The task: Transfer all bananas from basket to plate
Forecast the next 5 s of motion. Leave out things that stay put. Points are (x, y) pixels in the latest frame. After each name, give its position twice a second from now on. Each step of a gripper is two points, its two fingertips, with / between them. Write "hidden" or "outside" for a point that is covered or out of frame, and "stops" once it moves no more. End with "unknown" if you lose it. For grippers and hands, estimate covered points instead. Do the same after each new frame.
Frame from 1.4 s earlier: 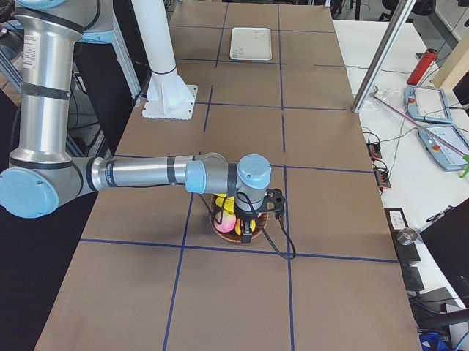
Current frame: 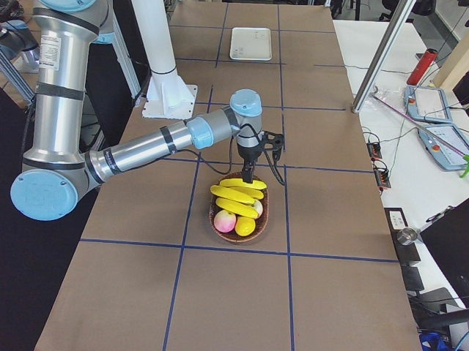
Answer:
straight yellow banana: (232, 194) (232, 194) (232, 194) (233, 194) (234, 194) (236, 193) (240, 185) (246, 175) (253, 162) (261, 133) (269, 105)
curved yellow banana: (243, 184) (243, 184) (243, 184) (243, 184) (244, 180) (246, 172) stops
robot's right gripper: (254, 161)/(249, 181) (243, 170)/(235, 188) (233, 179)/(226, 196) (228, 182)/(221, 197) (226, 185)/(220, 197) (225, 188)/(222, 196) (224, 186)/(221, 195) (229, 178)/(226, 187) (243, 157)/(240, 166) (260, 124)/(259, 132) (265, 101)/(265, 108)

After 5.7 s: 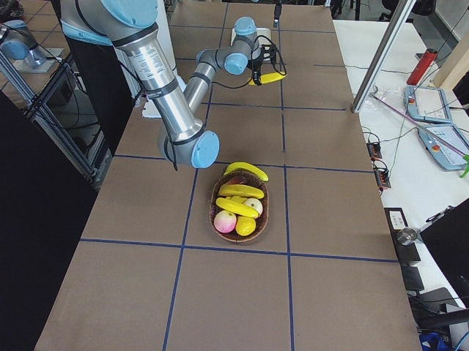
straight yellow banana: (267, 78) (267, 72) (266, 66) (265, 64) (265, 62) (265, 62) (264, 62) (265, 60) (265, 53) (258, 41) (255, 35)
robot's left gripper: (275, 24)/(274, 26) (274, 35)/(276, 37) (271, 53)/(274, 54) (267, 59)/(271, 60) (267, 62)/(270, 63) (267, 64)/(269, 64) (267, 64)/(268, 64) (269, 61)/(270, 62) (274, 48)/(276, 49) (263, 38)/(265, 40) (258, 32)/(259, 34)
robot's right gripper: (259, 78)/(259, 85) (258, 71)/(258, 78) (256, 64)/(256, 71) (255, 62)/(255, 69) (255, 61)/(255, 68) (255, 61)/(255, 68) (255, 58)/(255, 69) (260, 55)/(258, 71) (272, 69)/(270, 84) (283, 88)/(282, 103) (288, 101)/(289, 117)

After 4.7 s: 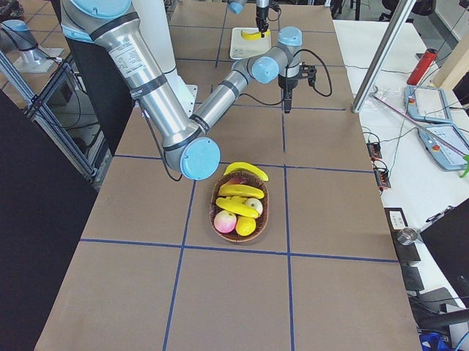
curved yellow banana: (247, 170) (247, 170) (247, 170) (247, 170) (247, 170) (247, 170) (247, 170) (248, 166) (252, 155) (255, 144) (258, 126)
robot's left gripper: (259, 35)/(261, 37) (258, 31)/(259, 33) (257, 31)/(259, 33) (258, 25)/(262, 31) (263, 19)/(267, 24) (267, 18)/(270, 22) stops
robot's right gripper: (286, 97)/(287, 112) (288, 102)/(289, 117) (288, 102)/(289, 118) (287, 104)/(288, 120) (267, 125)/(267, 139) (247, 141)/(245, 154) (240, 150)/(239, 162) (239, 158)/(237, 169) (239, 162)/(238, 169) (242, 150)/(242, 156) (256, 112)/(255, 118)

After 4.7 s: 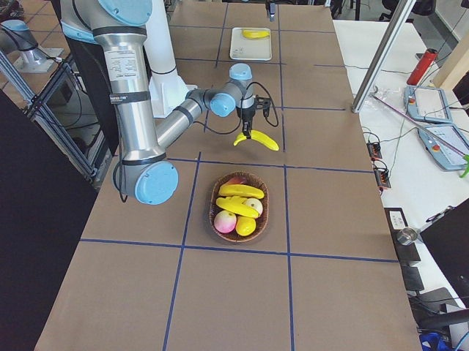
curved yellow banana: (257, 138) (258, 114) (260, 90) (259, 73) (258, 63) (256, 60) (255, 59) (255, 59) (255, 59) (256, 58) (260, 57)
robot's left gripper: (267, 18)/(270, 21) (270, 19)/(272, 21) (275, 27)/(279, 27) (273, 37)/(276, 36) (267, 46)/(268, 45) (261, 55)/(261, 54) (260, 58)/(260, 57) (257, 63)/(256, 63) stops
robot's right gripper: (249, 134)/(248, 140) (259, 94)/(258, 101) (254, 74)/(253, 82) (248, 63)/(248, 70) (245, 57)/(246, 65) (244, 54)/(244, 61) (243, 53)/(244, 61) (242, 53)/(244, 61) (243, 53)/(244, 61) (243, 52)/(244, 61) (246, 47)/(248, 65)

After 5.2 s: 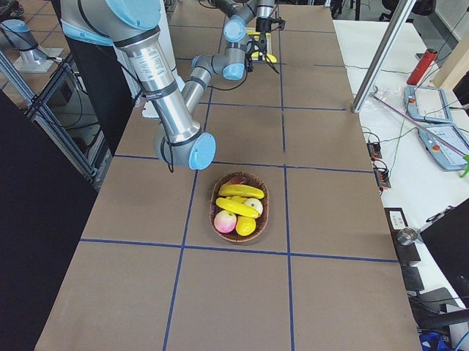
curved yellow banana: (261, 57) (272, 42) (274, 31) (269, 24) (264, 17) (260, 22) (256, 26) (255, 30) (255, 34) stops
robot's left gripper: (259, 61)/(259, 61) (272, 47)/(273, 47) (276, 36)/(278, 37) (273, 28)/(274, 30) (264, 17)/(264, 21) (256, 22)/(255, 26) (255, 26)/(254, 31) (257, 29)/(257, 34) (258, 29)/(257, 34) (260, 26)/(258, 36) (261, 23)/(259, 34)
robot's right gripper: (250, 50)/(252, 68) (265, 65)/(264, 82) (275, 80)/(274, 95) (280, 90)/(281, 105) (281, 95)/(282, 110) stops

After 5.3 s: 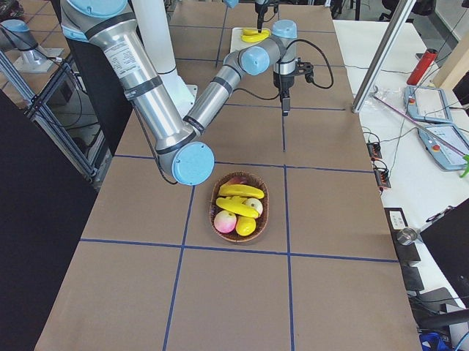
thick yellow banana: (241, 191) (241, 191) (241, 191) (241, 191) (241, 191) (241, 191) (243, 186) (246, 181) (254, 164) (268, 132) (279, 107)
robot's left gripper: (260, 22)/(258, 32) (262, 19)/(260, 26) (267, 23)/(266, 29) (266, 27)/(265, 34) (266, 27)/(265, 35) (266, 27)/(265, 35) (266, 27)/(265, 35) (266, 28)/(265, 35) (266, 28)/(265, 35) (266, 31)/(265, 38) (268, 42)/(269, 47)
robot's right gripper: (282, 100)/(284, 114) (275, 124)/(280, 138) (261, 149)/(266, 166) (247, 167)/(251, 185) (238, 174)/(240, 190) (234, 182)/(236, 196) (232, 187)/(234, 198) (234, 185)/(235, 192) (244, 167)/(246, 173) (265, 131)/(266, 138) (267, 99)/(268, 106)

